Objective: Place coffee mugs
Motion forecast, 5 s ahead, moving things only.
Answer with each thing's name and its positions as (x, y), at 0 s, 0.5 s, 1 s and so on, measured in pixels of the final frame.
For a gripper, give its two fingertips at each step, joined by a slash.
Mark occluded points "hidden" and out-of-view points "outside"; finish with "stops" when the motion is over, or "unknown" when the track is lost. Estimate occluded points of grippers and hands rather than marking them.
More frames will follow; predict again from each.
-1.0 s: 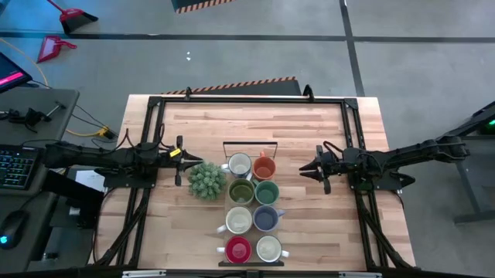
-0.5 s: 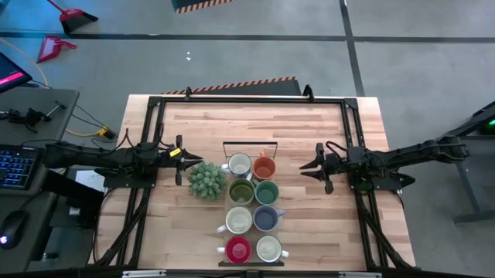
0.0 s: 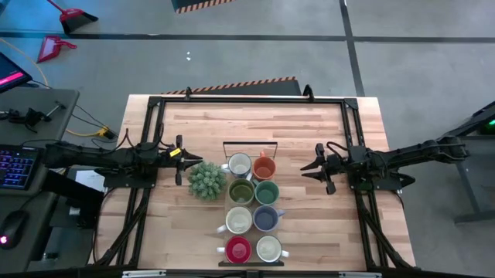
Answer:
robot's right gripper: (301, 174)/(300, 170) (306, 180)/(304, 176) (313, 182)/(312, 178) stops

